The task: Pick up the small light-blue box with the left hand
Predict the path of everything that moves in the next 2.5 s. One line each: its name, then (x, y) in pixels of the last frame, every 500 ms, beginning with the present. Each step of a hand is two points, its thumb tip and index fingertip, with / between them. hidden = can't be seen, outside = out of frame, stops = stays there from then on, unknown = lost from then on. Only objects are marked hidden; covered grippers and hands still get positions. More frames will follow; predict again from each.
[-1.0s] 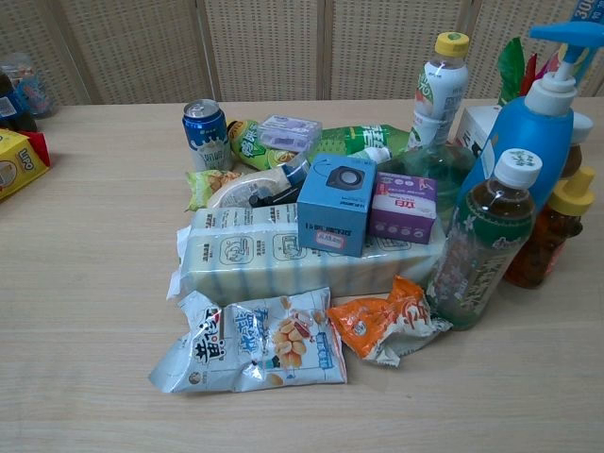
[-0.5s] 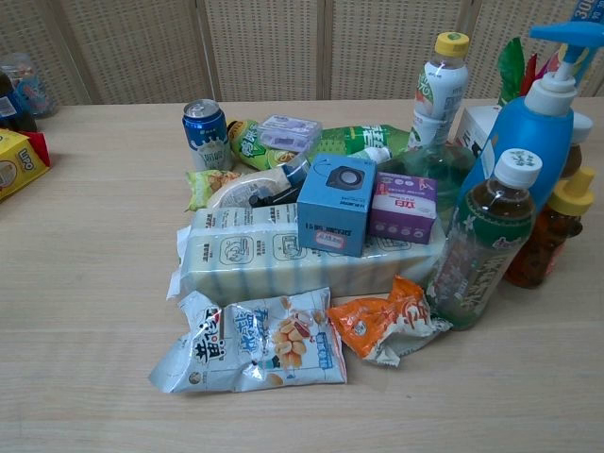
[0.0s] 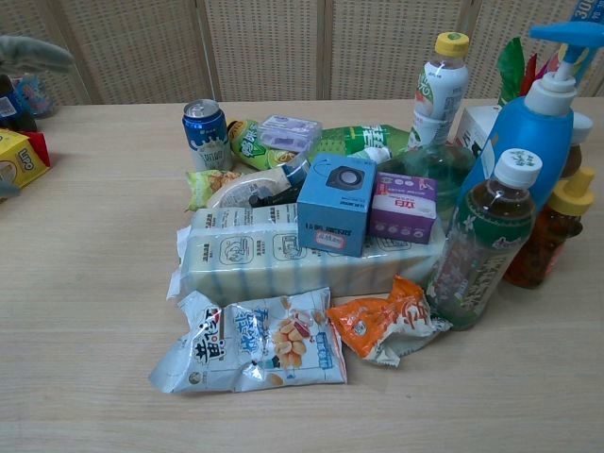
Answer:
small light-blue box: (336, 204) (336, 204) (336, 204) (359, 202) (334, 148) (177, 43)
small purple box: (403, 208) (403, 208) (403, 208) (423, 210) (428, 210) (428, 210)
five-fingered robot hand: (18, 191)/(72, 62) (193, 210)/(247, 104) (299, 231)/(342, 134) (367, 237)/(390, 158) (350, 185)/(354, 100) (204, 80)/(200, 2)

